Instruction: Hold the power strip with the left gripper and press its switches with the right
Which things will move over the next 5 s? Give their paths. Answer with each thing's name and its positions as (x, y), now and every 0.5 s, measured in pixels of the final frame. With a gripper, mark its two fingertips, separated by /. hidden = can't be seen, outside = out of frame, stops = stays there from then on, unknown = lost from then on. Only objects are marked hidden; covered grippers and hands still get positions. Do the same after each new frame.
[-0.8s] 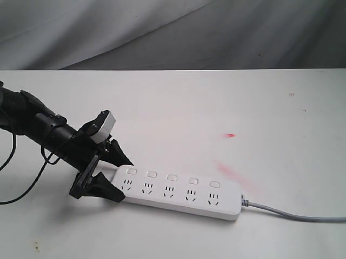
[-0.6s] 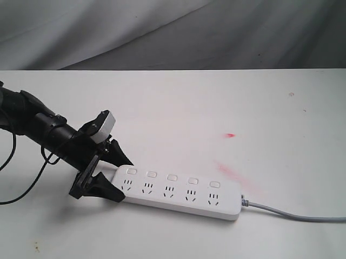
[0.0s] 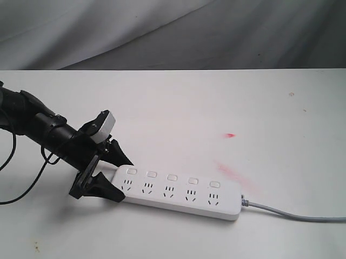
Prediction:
robot's left gripper: (131, 173)/(123, 200) (131, 173)/(123, 200) (131, 173)/(123, 200) (131, 173)/(123, 200) (131, 172)/(122, 202) (122, 158)/(108, 198) (99, 77)/(96, 125) (35, 21)/(35, 22) outside outside outside

